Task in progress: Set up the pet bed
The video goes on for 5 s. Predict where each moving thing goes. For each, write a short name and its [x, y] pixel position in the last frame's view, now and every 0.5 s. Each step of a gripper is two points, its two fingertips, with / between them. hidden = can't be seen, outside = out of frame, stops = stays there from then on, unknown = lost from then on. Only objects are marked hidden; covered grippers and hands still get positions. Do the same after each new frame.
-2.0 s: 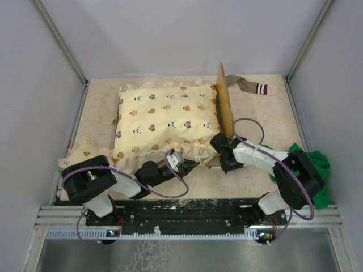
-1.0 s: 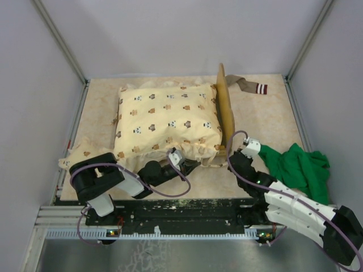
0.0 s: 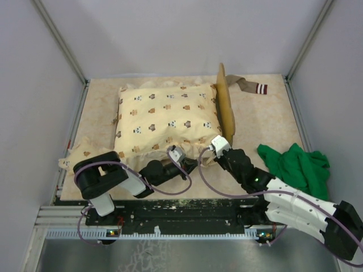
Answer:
robot's left gripper: [201, 161]/[201, 161] [201, 161]/[201, 161] [200, 161]/[200, 161] [200, 162]/[200, 162] [200, 162]/[200, 162] [198, 166]/[198, 166] [193, 163]/[197, 170] [195, 152]/[202, 160] [197, 141]/[197, 141] [197, 144]/[197, 145] [189, 152]/[192, 157]
robot's right gripper: [219, 151]/[219, 151] [221, 159]/[221, 159] [217, 160]/[217, 160] [214, 159]/[214, 159] [215, 159]/[215, 159] [217, 155]/[217, 155] [213, 157]/[213, 157] [210, 159]/[210, 158] [209, 161]/[210, 161] [208, 160]/[208, 160] [206, 159]/[206, 159]

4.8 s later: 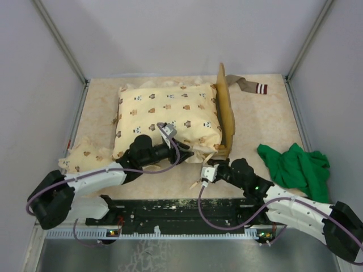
robot's left gripper: [191, 148]/[194, 153] [193, 155]/[196, 160] [195, 152]/[198, 157] [199, 151]/[203, 156] [202, 149]/[205, 152] [205, 150]/[205, 150] [204, 148]/[204, 148] [208, 145]/[208, 145] [208, 144]/[208, 144] [212, 139]/[212, 139] [220, 126]/[220, 126]
robot's right gripper: [206, 160]/[206, 159] [205, 160]/[205, 160] [204, 161]/[204, 161] [204, 159]/[204, 159] [204, 159]/[204, 159] [204, 158]/[204, 158] [205, 160]/[208, 156] [208, 163]/[212, 164] [203, 169]/[209, 170] [208, 166]/[208, 166] [223, 164]/[223, 164]

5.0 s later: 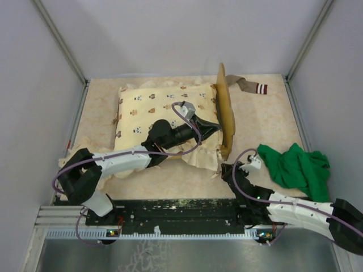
robot's left gripper: [221, 126]/[221, 126] [222, 115]/[222, 115] [219, 104]/[219, 104] [219, 99]/[219, 99] [215, 138]/[215, 138] [221, 186]/[221, 186] [226, 182]/[229, 193] [190, 153]/[201, 162] [160, 149]/[170, 152] [164, 154]/[173, 161] [170, 149]/[176, 161]
robot's right gripper: [224, 164]/[224, 164] [225, 159]/[225, 159] [225, 162]/[225, 163] [226, 160]/[226, 160] [226, 159]/[227, 159] [228, 159]/[231, 161] [235, 151]/[241, 154] [214, 150]/[221, 150] [185, 149]/[193, 145] [188, 150]/[188, 150] [193, 145]/[193, 145]

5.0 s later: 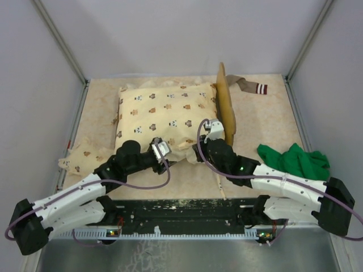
cream animal-print ruffled mattress: [168, 125] [168, 125] [168, 125] [168, 125] [168, 126] [169, 126] [173, 125] [174, 125] [175, 125] [175, 125] [176, 120]
wooden pet bed frame with scalloped headboard: [179, 117] [179, 117] [179, 117] [179, 117] [179, 117] [180, 117] [182, 117] [183, 117] [184, 117] [184, 117] [184, 112]
robot's left gripper: [170, 149]/[176, 161] [177, 149]/[182, 162] [178, 151]/[179, 152] [175, 158]/[175, 158] [166, 152]/[174, 164] [131, 117]/[148, 121] [116, 124]/[127, 122] [127, 135]/[130, 133] [133, 142]/[133, 142] [124, 146]/[134, 139] [112, 118]/[124, 114]
robot's right gripper: [194, 145]/[194, 145] [193, 149]/[193, 149] [197, 150]/[197, 150] [202, 150]/[202, 150] [196, 148]/[202, 146] [207, 135]/[216, 134] [227, 123]/[236, 122] [214, 138]/[219, 139] [222, 160]/[225, 166] [233, 149]/[236, 154] [236, 139]/[240, 143]

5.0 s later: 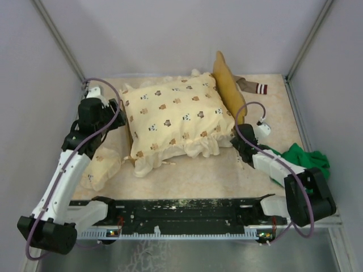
cream animal-print ruffled mattress: [176, 120] [174, 113] [174, 113] [177, 126] [173, 122] [173, 117] [173, 117] [173, 117] [176, 122] [182, 128] [179, 119]
wooden pet bed frame with scalloped headboard: [184, 112] [182, 107] [181, 107] [183, 116] [178, 113] [175, 109] [175, 109] [176, 109] [178, 114] [182, 118] [178, 112]
robot's left gripper: [113, 118]/[125, 115] [121, 129]/[129, 125] [129, 126]/[129, 126] [137, 149]/[137, 149] [150, 155]/[155, 149] [132, 119]/[147, 116] [107, 113]/[120, 109] [110, 113]/[113, 111] [118, 134]/[120, 132] [129, 148]/[131, 146] [138, 153]/[141, 152]
robot's right gripper: [236, 138]/[240, 142] [232, 123]/[237, 127] [231, 133]/[237, 137] [228, 142]/[231, 146] [219, 125]/[223, 127] [217, 126]/[222, 128] [216, 136]/[222, 138] [217, 146]/[223, 148] [224, 143]/[229, 145] [223, 132]/[228, 134] [214, 114]/[219, 114]

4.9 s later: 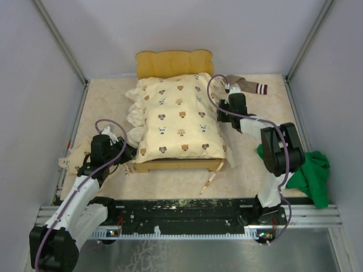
cream animal-print ruffled mattress: [178, 120] [183, 118] [190, 117] [197, 119] [193, 117] [187, 115] [182, 113] [184, 113] [183, 113] [179, 115] [175, 117]
wooden pet bed frame with scalloped headboard: [178, 112] [181, 112] [188, 113] [193, 113] [190, 112] [184, 109] [179, 108] [180, 108] [180, 108] [175, 110] [171, 111]
robot's left gripper: [137, 152]/[139, 151] [149, 156]/[152, 155] [167, 162]/[170, 161] [185, 163]/[190, 163] [166, 142]/[179, 144] [133, 121]/[147, 121] [153, 142]/[161, 146] [135, 115]/[149, 117] [117, 79]/[131, 80] [125, 73]/[127, 74] [112, 94]/[112, 94]
robot's right gripper: [215, 116]/[220, 116] [220, 94]/[228, 97] [245, 102]/[252, 108] [233, 145]/[238, 150] [232, 147]/[234, 150] [224, 139]/[226, 141] [226, 135]/[229, 136] [228, 135]/[231, 135] [228, 135]/[231, 136] [228, 136]/[231, 136] [226, 133]/[229, 133]

